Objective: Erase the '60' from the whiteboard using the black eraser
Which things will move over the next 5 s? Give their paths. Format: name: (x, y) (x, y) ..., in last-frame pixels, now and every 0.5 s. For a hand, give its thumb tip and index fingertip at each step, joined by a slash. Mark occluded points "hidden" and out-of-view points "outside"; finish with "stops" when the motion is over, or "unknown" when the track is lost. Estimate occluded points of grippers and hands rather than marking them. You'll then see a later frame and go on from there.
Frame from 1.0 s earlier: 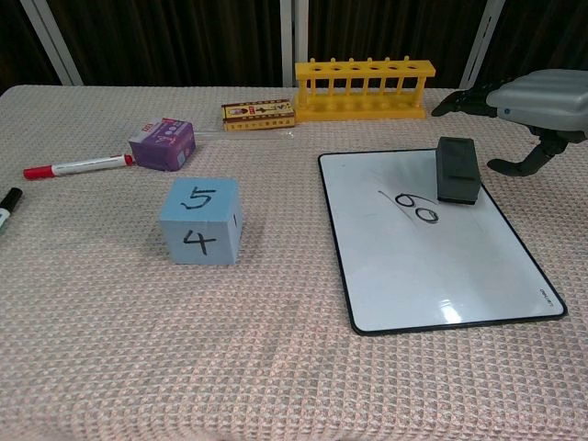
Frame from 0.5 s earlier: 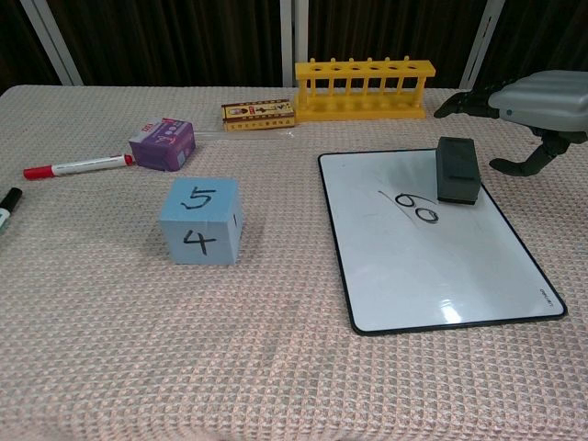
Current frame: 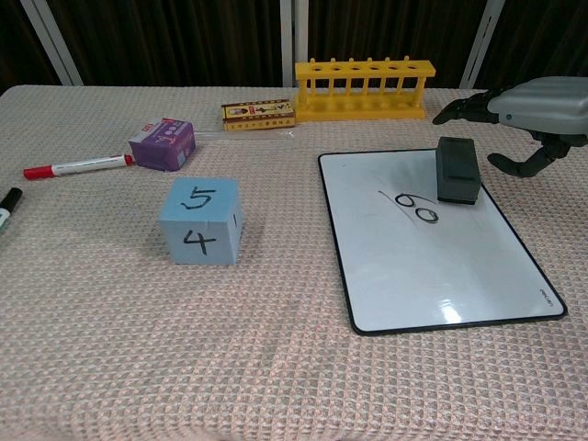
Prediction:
black eraser: (458, 170) (458, 170) (461, 171) (474, 173) (474, 173) (474, 173) (474, 173) (475, 172) (474, 161) (461, 169) (445, 210)
grey five-fingered robot hand: (489, 157)/(434, 122) (479, 131)/(417, 129) (486, 134)/(426, 131) (512, 130)/(450, 128) (508, 159)/(455, 118) (497, 200)/(437, 130) (486, 190)/(440, 137) (483, 186)/(451, 151) (480, 177)/(455, 141) (470, 186)/(441, 148) (458, 229)/(420, 188)

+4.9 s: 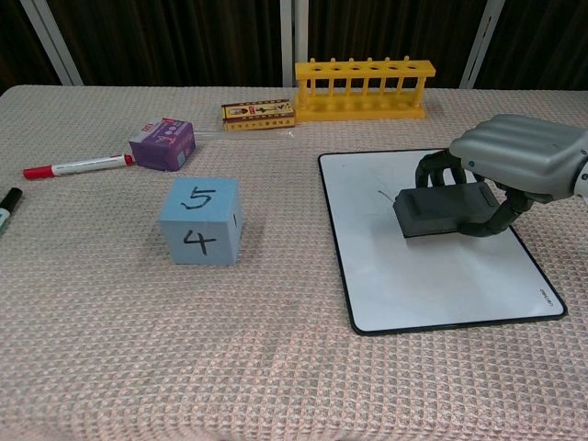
black eraser: (447, 209) (437, 212) (418, 198) (385, 180) (356, 167) (368, 164) (385, 183) (408, 207) (475, 174) (534, 163) (543, 172)
grey five-fingered robot hand: (460, 229)/(422, 187) (448, 230)/(412, 191) (428, 216)/(396, 176) (394, 198)/(366, 159) (365, 184)/(338, 147) (376, 180)/(350, 143) (394, 201)/(364, 163) (421, 226)/(383, 187) (489, 192)/(448, 151) (545, 180)/(513, 142) (560, 193)/(509, 127)

